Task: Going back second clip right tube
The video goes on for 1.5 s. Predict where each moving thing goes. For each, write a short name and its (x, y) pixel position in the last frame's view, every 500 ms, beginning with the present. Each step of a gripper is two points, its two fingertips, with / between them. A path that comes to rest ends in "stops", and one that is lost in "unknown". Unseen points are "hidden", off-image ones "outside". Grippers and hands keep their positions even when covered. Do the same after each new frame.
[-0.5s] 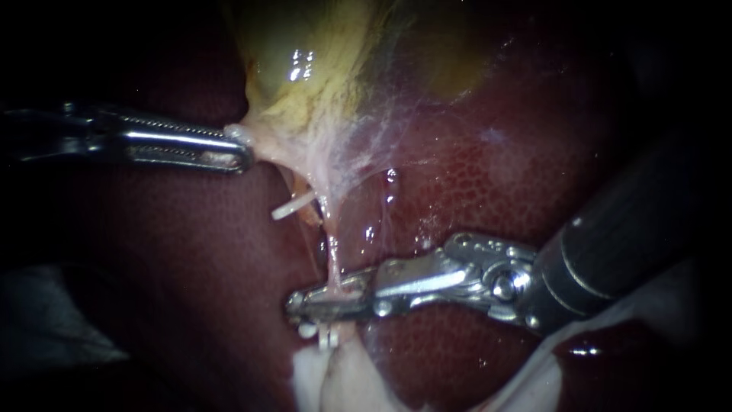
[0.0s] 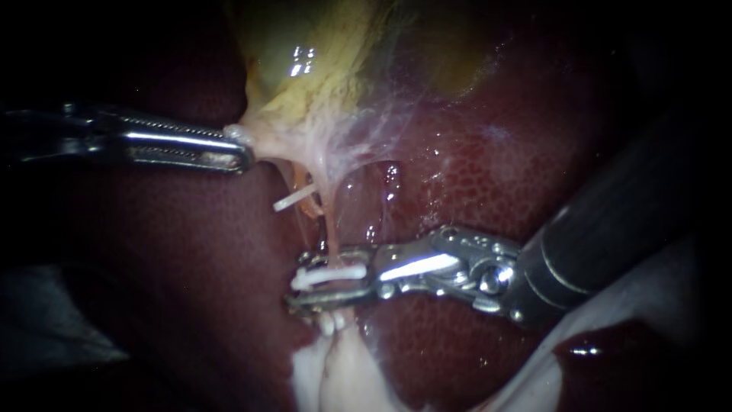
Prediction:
right gripper: (299, 260)/(288, 303) (340, 237)/(319, 279) (416, 199)/(406, 264) (438, 198)/(431, 269)

